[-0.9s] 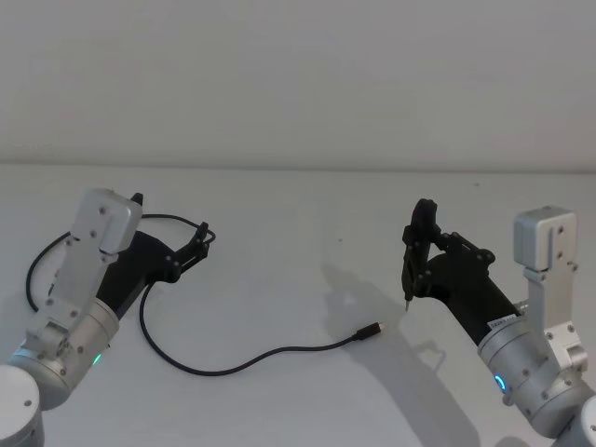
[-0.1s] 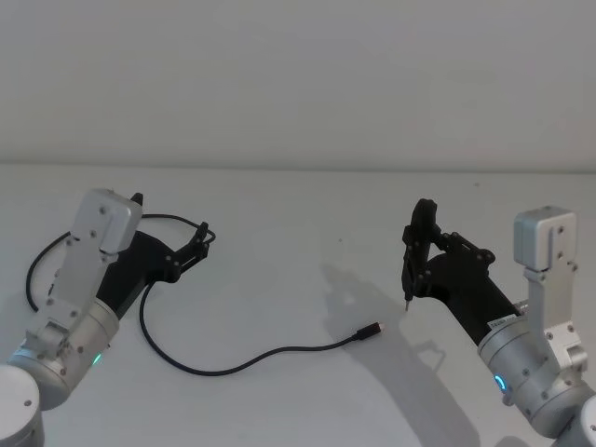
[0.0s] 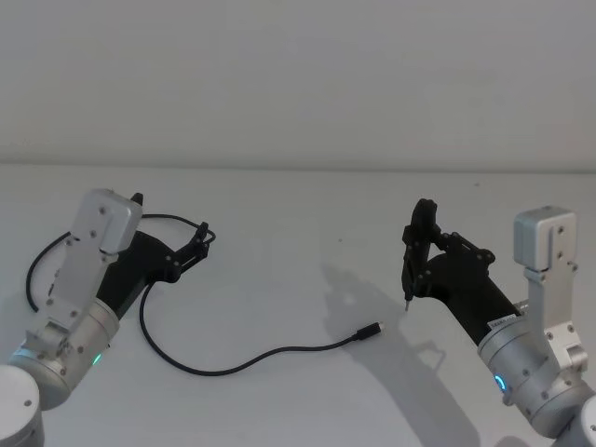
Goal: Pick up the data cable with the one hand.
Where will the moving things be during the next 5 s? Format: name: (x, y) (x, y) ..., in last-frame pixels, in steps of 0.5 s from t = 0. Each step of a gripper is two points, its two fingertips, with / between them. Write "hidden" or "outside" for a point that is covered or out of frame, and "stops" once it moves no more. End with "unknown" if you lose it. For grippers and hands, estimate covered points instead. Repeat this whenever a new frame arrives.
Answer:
robot's left gripper: (141, 192)/(202, 222) (165, 195)/(223, 229) (206, 209)/(256, 252) (242, 239)/(280, 290) (260, 270)/(284, 327) (267, 279)/(287, 335) (273, 289)/(292, 344) (277, 296)/(297, 350) (279, 302)/(298, 355) (278, 307)/(297, 357) (282, 318)/(292, 347)

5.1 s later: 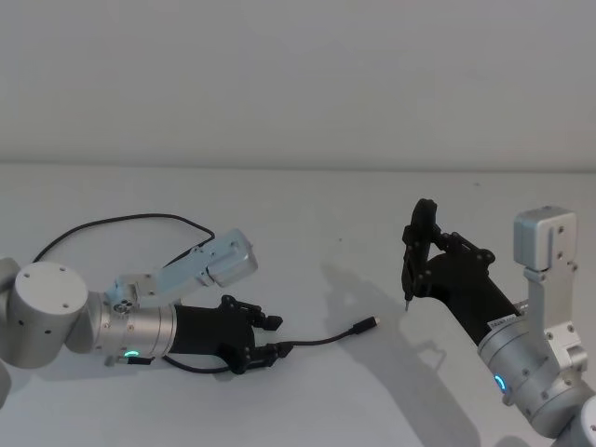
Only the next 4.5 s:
black data cable: (181, 294) (177, 290) (177, 290) (185, 280) (192, 272) stops
black screwdriver: (416, 250) (416, 250) (416, 250) (421, 224) (424, 200) (421, 187) (418, 174) (414, 169) (408, 175) (404, 184)
robot's left gripper: (282, 321)/(291, 344) (283, 331)/(284, 334) (283, 329)/(284, 333) (291, 303)/(292, 306) (298, 282)/(300, 286) (301, 276)/(302, 280) stops
robot's right gripper: (408, 226)/(425, 221) (408, 226)/(425, 221) (408, 226)/(425, 221) (411, 209)/(428, 204) (420, 170)/(439, 164) (424, 144)/(444, 138) (416, 144)/(436, 138) (406, 147)/(426, 141) (399, 154)/(419, 148) (397, 158)/(416, 152)

